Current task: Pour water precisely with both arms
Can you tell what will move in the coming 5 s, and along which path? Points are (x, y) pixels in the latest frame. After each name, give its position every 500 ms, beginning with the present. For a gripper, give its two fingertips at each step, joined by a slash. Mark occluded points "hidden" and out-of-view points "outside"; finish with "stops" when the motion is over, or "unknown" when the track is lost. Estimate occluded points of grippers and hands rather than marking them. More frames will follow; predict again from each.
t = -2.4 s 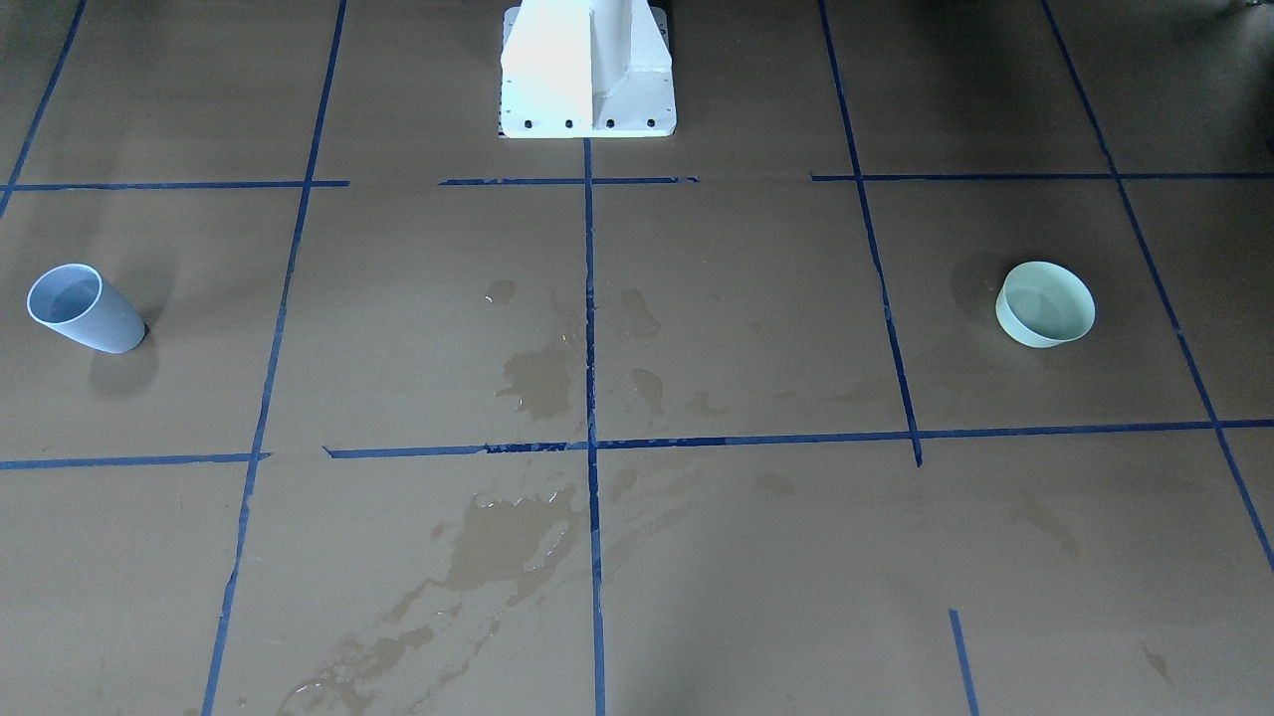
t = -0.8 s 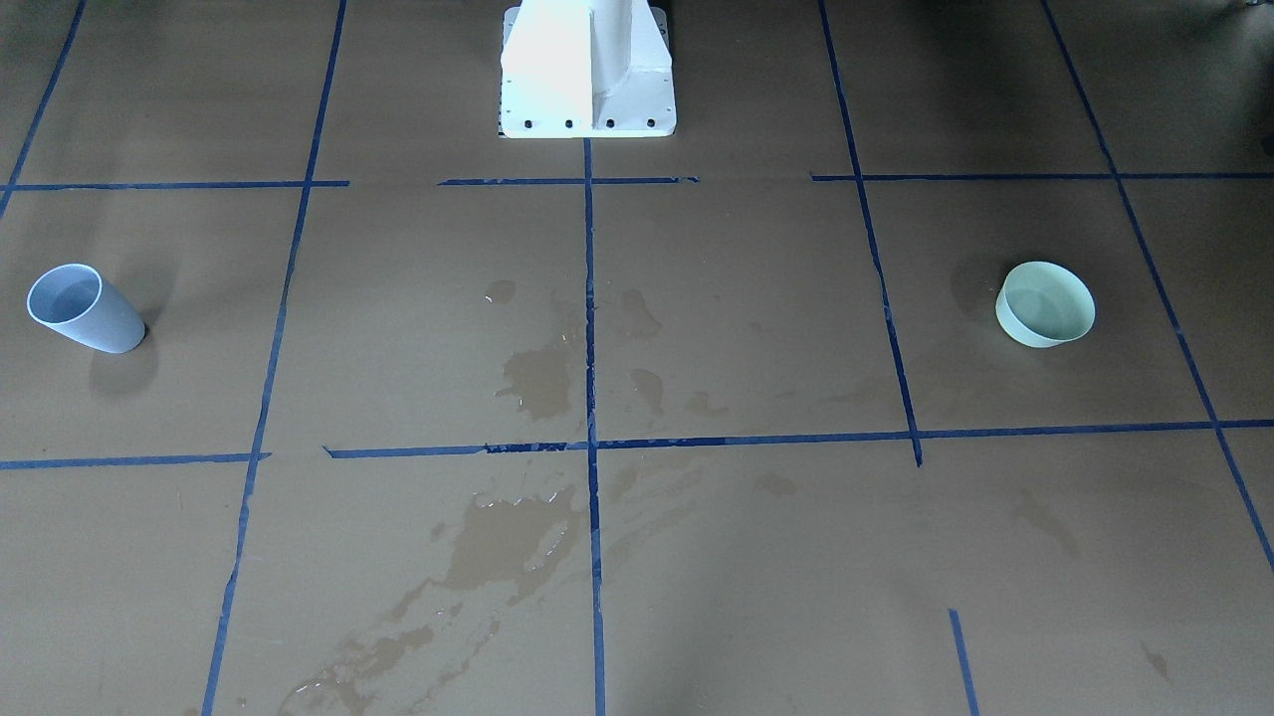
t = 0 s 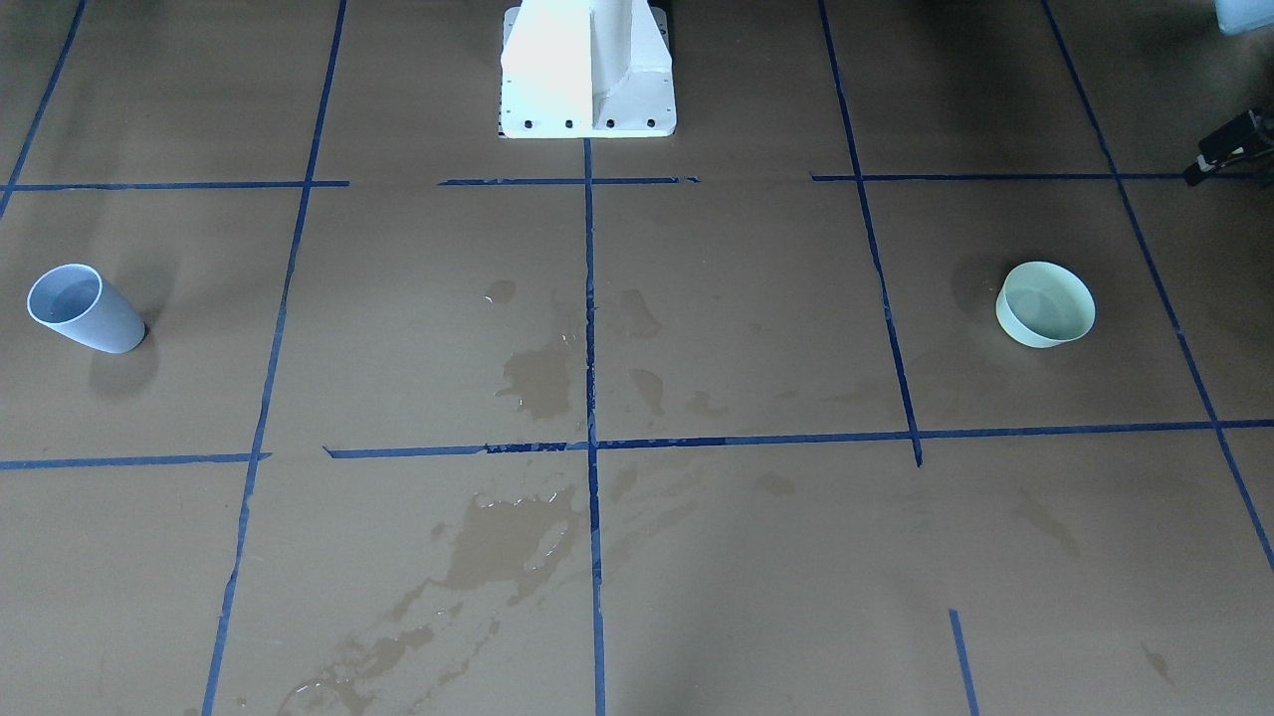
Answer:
pale green bowl: (1045, 304) (1045, 304) (1045, 304) (1038, 304) (1026, 304) (877, 299) (722, 294) (604, 291) (599, 293) stops
robot's left gripper: (1256, 182)/(1192, 180) (1178, 257)/(1121, 259) (1122, 288)/(1066, 289) (1102, 293)/(1063, 294) (1063, 301)/(1062, 301) (912, 300)/(910, 300) (707, 281)/(706, 281) (646, 291)/(644, 291) (639, 294)/(637, 294) (634, 294)/(632, 294) (637, 293)/(594, 287)

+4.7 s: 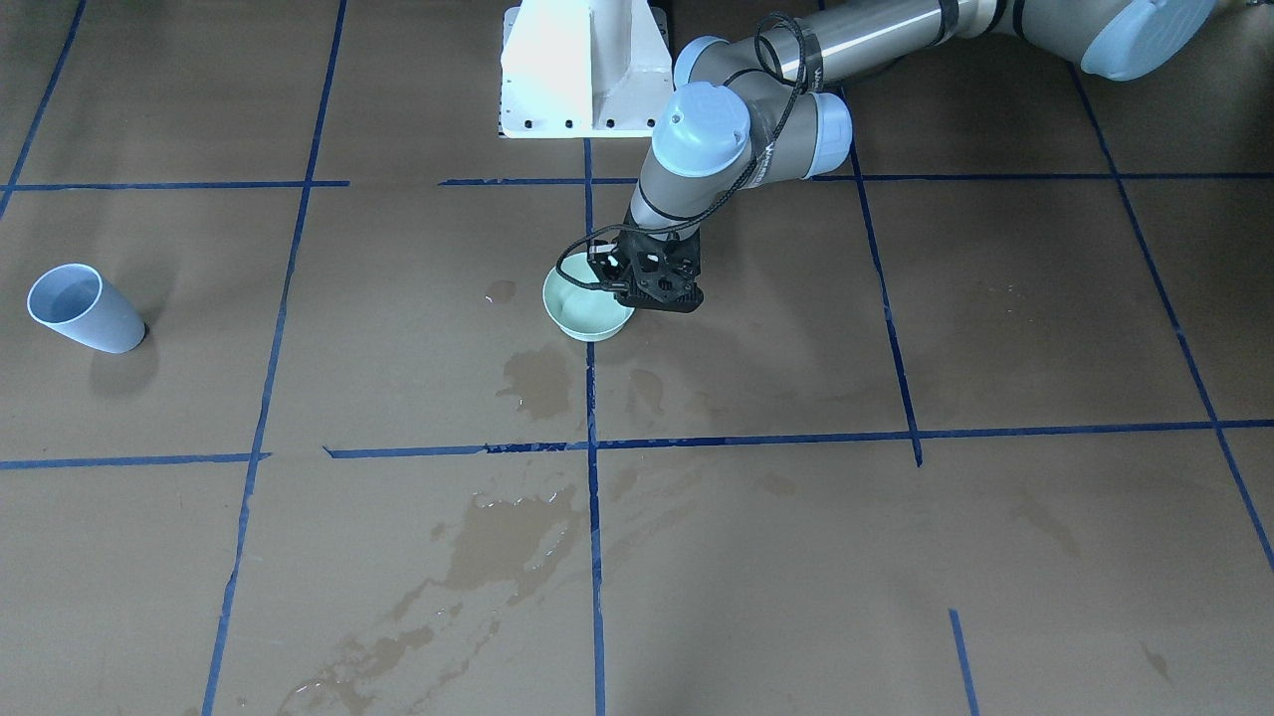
robot's left gripper: (633, 294)/(624, 293) (640, 285)/(576, 277) (660, 268)/(594, 259) (666, 257)/(600, 249) (672, 255)/(606, 248) (672, 255)/(605, 248) (678, 256)/(613, 251) (686, 262)/(621, 258) stops
robot's right gripper: outside outside outside (58, 185)/outside (77, 195)/(4, 215) (77, 224)/outside (107, 242)/(23, 250) (122, 246)/(39, 251) (125, 247)/(46, 252) (133, 262)/(57, 267) (137, 270)/(61, 274)

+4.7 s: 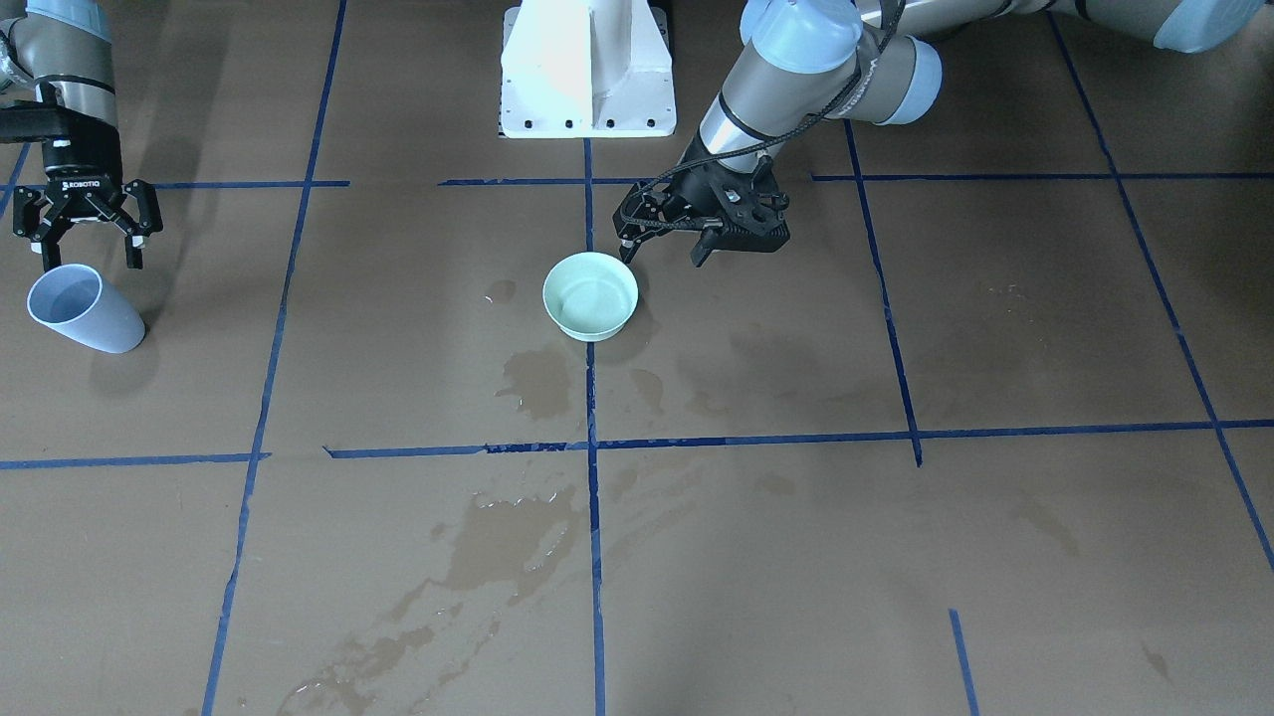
robot's right gripper: (134, 266)/(58, 271) (139, 272)/(64, 276) (138, 274)/(63, 278) (135, 281)/(60, 284) (132, 289)/(57, 291) (140, 300)/(65, 301) (136, 307)/(61, 308) (136, 313)/(61, 314) (136, 321)/(59, 320) (142, 330)/(69, 329) (143, 330)/(78, 331)

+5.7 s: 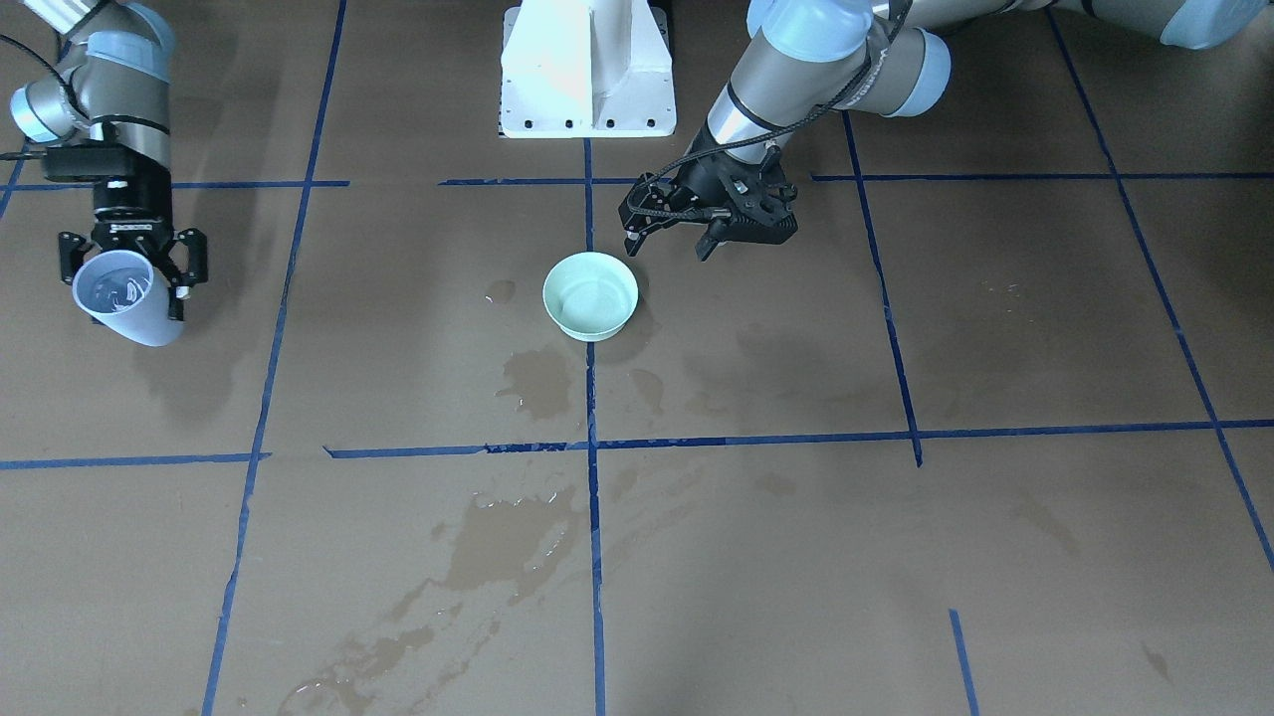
light blue cup: (127, 298) (258, 287) (388, 276) (484, 268) (496, 267) (509, 267) stops
robot's right gripper: (217, 322)/(149, 327) (341, 322)/(275, 329) (463, 298)/(399, 307) (520, 294)/(458, 304) (538, 290)/(479, 300) (533, 293)/(480, 301) (520, 299)/(478, 301) (521, 296)/(484, 296) stops

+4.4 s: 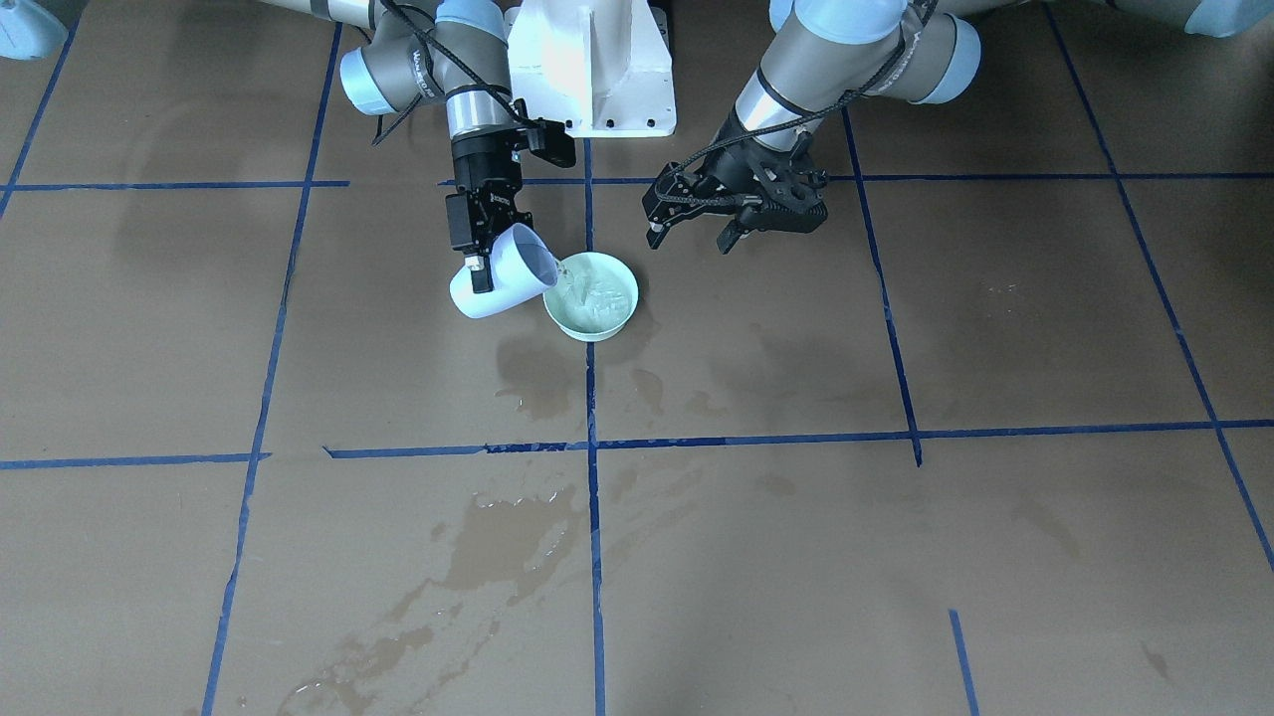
light blue cup: (504, 273) (509, 268) (515, 264) (503, 257) (481, 249) (368, 256) (251, 263) (153, 273) (112, 290) (72, 307) (58, 319)
robot's left gripper: (717, 249)/(653, 244) (716, 248)/(652, 242) (718, 250)/(653, 244) (730, 236)/(665, 228) (752, 226)/(689, 219) (757, 232)/(693, 225) (752, 228)/(688, 220) (758, 227)/(695, 220) stops
robot's right gripper: (515, 298)/(486, 297) (516, 298)/(487, 296) (530, 293)/(490, 292) (539, 290)/(484, 293) (524, 281)/(460, 286) (446, 278)/(383, 284) (289, 286)/(226, 291) (184, 309)/(123, 310) (120, 325)/(60, 325) (99, 330)/(38, 329) (102, 343)/(41, 341)

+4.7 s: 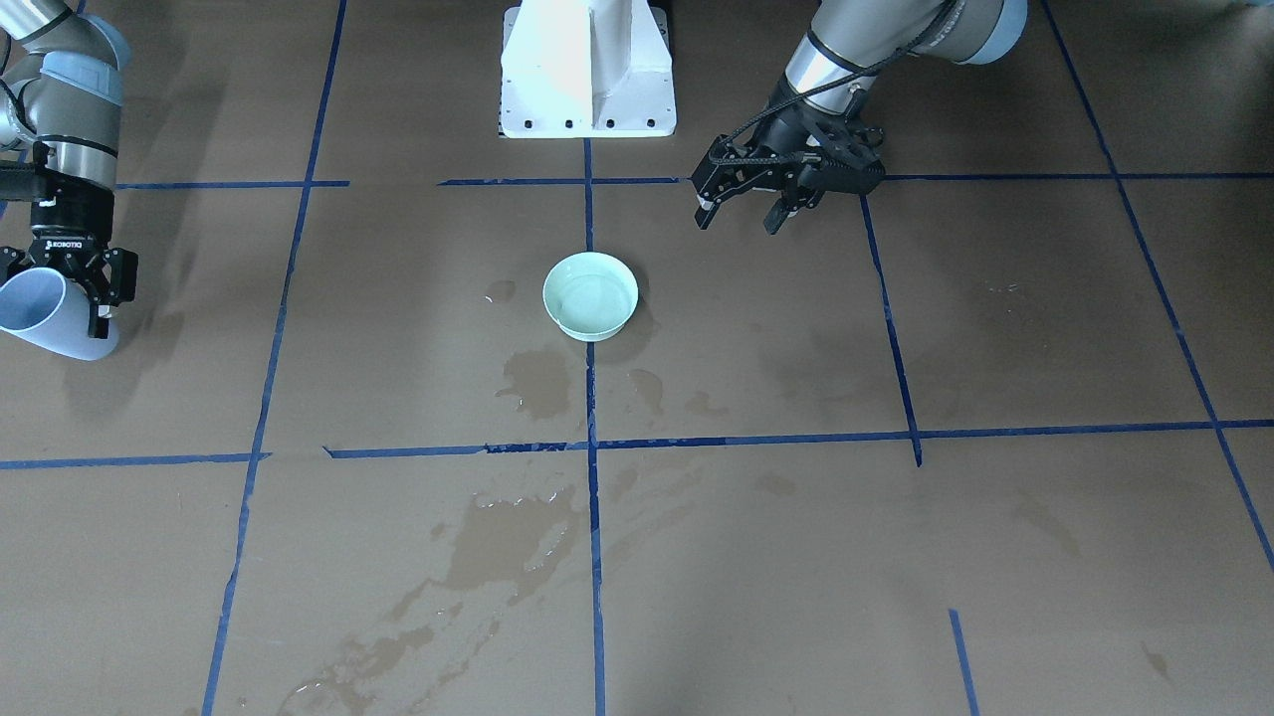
robot's left gripper: (764, 230)/(701, 225) (764, 228)/(701, 222) (764, 228)/(700, 222) (763, 227)/(700, 221) (763, 227)/(699, 221) (765, 228)/(702, 222) (765, 228)/(702, 222) (765, 228)/(702, 222) (755, 229)/(692, 223) (717, 237)/(655, 236) (692, 250)/(630, 257)
robot's right gripper: (98, 334)/(37, 333) (107, 348)/(47, 346) (107, 351)/(46, 349) (116, 348)/(43, 346) (116, 343)/(42, 342) (104, 333)/(29, 333) (96, 315)/(20, 317) (84, 307)/(5, 309) (52, 315)/outside outside outside

